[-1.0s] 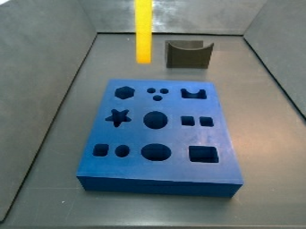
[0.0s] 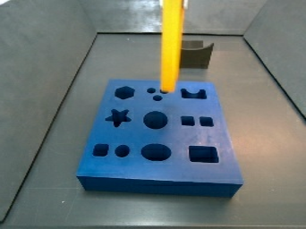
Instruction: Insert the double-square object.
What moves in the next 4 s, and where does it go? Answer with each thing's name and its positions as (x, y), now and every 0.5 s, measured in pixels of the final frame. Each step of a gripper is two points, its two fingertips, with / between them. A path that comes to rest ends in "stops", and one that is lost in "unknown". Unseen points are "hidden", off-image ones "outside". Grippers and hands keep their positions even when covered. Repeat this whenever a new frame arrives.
yellow two-pronged double-square peg: (171, 41) (173, 52) (176, 63) (185, 63) (195, 49) (206, 48) (217, 55) (209, 68) (204, 78)
gripper: (188, 6)/(159, 6) (187, 45)/(162, 41) (183, 51)/(162, 43) (195, 50)/(176, 41) (205, 33)/(188, 22) (211, 30)/(202, 19) (222, 40)/(215, 29) (214, 60)/(209, 47) (211, 69)/(207, 56)

